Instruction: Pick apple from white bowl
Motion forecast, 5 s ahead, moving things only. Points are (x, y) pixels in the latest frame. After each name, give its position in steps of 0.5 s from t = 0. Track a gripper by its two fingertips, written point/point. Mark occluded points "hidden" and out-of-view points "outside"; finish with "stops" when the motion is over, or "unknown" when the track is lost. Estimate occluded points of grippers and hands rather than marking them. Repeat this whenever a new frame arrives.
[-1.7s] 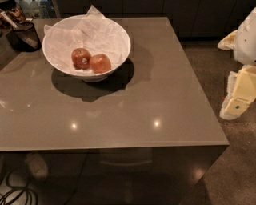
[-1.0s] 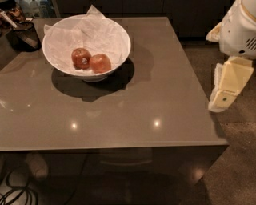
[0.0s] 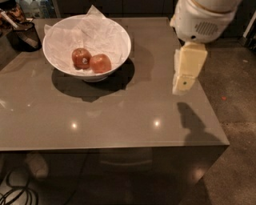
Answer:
robot gripper: (179, 92)/(171, 24) (163, 82)/(158, 16) (146, 73)/(144, 11) (129, 65)/(129, 8) (112, 58)/(114, 5) (112, 57)/(114, 4) (105, 54)/(109, 4) (96, 51)/(97, 8) (92, 54)/(91, 14) (89, 58)/(90, 20) (86, 62)/(89, 26)

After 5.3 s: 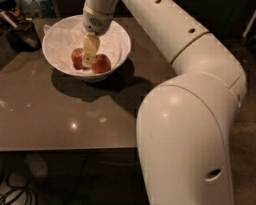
red apple: (100, 64) (100, 64) (100, 64) (100, 64) (100, 64) (99, 63) (98, 62) (100, 55) (99, 49) (96, 47) (94, 42)
robot gripper: (87, 66)/(90, 30) (90, 70)/(93, 35) (94, 72)/(97, 40) (95, 73)/(99, 45) (95, 74)/(99, 51) (94, 74)/(99, 55) (93, 73)/(98, 55) (94, 67)/(100, 48) (93, 60)/(99, 41) (91, 58)/(97, 39) (90, 54)/(96, 34)

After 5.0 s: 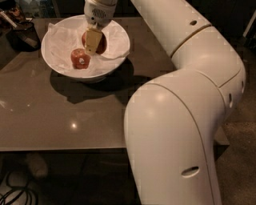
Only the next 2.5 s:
red apple: (94, 42) (94, 38) (94, 31) (89, 27) (84, 23) (80, 20)
robot gripper: (90, 54)/(96, 34) (91, 50)/(96, 29) (90, 43)/(95, 22) (86, 41)/(89, 17) (81, 38)/(83, 13) (78, 36)/(79, 10)

